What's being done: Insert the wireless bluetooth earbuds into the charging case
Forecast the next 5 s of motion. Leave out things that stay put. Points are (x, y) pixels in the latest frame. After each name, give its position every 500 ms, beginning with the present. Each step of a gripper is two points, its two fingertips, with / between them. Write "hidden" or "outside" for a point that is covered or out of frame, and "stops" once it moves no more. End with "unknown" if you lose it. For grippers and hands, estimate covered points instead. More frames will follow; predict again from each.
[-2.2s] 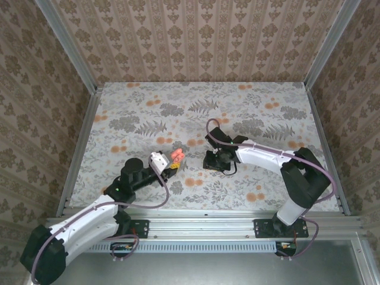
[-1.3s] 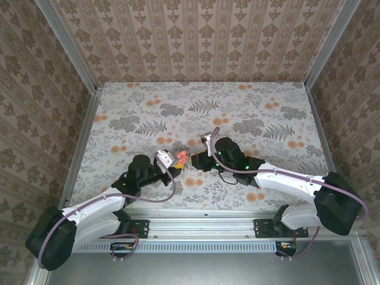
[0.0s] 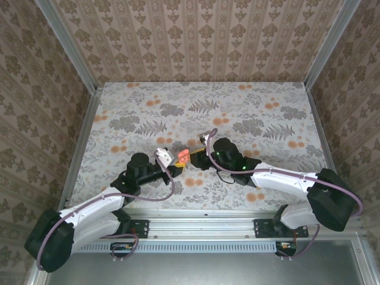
orange earbud: (189, 154) (190, 156) (191, 158) (192, 160) (192, 159) (192, 159) (191, 160) hidden hidden (196, 160) (196, 160)
robot's right gripper: (190, 155)/(194, 153) (189, 155)/(194, 153) (192, 158)/(197, 155) (193, 158)/(198, 155) (194, 159)/(198, 156) (193, 160)/(198, 158) (191, 160)/(195, 157) (190, 161)/(194, 158) (190, 162)/(197, 157) (196, 156)/(204, 150) (208, 156)/(215, 146)

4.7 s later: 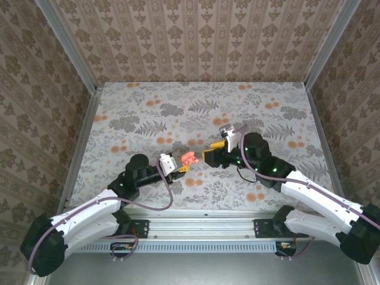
orange charging case: (188, 159) (188, 158) (188, 157) (188, 157) (188, 157) (187, 157) (186, 157) (191, 158) (194, 159) (197, 160) (197, 161)
robot's left gripper: (187, 162)/(188, 166) (187, 161)/(189, 165) (187, 161)/(189, 165) (187, 161)/(189, 165) (187, 161)/(188, 165) (186, 161)/(188, 165) (186, 161)/(188, 164) (189, 162)/(190, 166) (195, 163)/(196, 167) stops
robot's right gripper: (202, 152)/(211, 146) (209, 162)/(214, 150) (204, 170)/(205, 165) (199, 169)/(199, 167) (196, 165)/(196, 163) (193, 163)/(193, 161) (193, 165)/(193, 162) (207, 168)/(208, 150) (201, 171)/(200, 152) (198, 173)/(196, 157) (208, 173)/(206, 156)

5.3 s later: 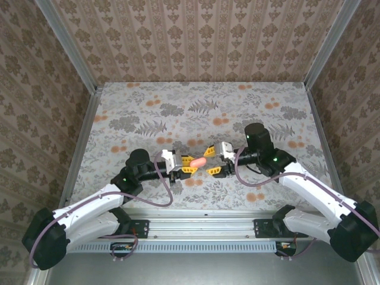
orange charging case: (198, 162) (198, 163) (200, 165) (203, 164) (198, 156) (191, 151) stops
robot's left gripper: (196, 164)/(197, 168) (196, 164)/(197, 169) (196, 165)/(197, 170) (183, 147)/(194, 165) (147, 139)/(166, 144) (133, 144)/(152, 142) (133, 147)/(151, 144) (134, 142)/(153, 140) (127, 135)/(147, 135) (107, 140)/(129, 137) (105, 141)/(127, 137)
robot's right gripper: (206, 171)/(204, 157) (201, 168)/(200, 159) (201, 167)/(200, 162) (209, 166)/(209, 162) (202, 158)/(204, 155) (192, 149)/(195, 148) (191, 152)/(194, 152) (191, 152)/(196, 152) (197, 147)/(209, 146) (229, 128)/(248, 127) (247, 129)/(268, 128)

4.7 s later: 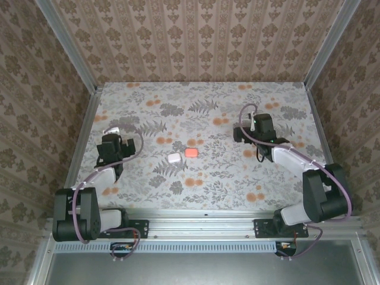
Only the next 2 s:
robot's left gripper: (106, 145)/(127, 141) (106, 140)/(127, 136) (113, 140)/(133, 139) (111, 135)/(132, 133) (111, 136)/(132, 135)
robot's right gripper: (238, 131)/(258, 130) (251, 131)/(273, 130) (251, 133)/(272, 132) (256, 129)/(276, 129) (254, 130)/(274, 130)

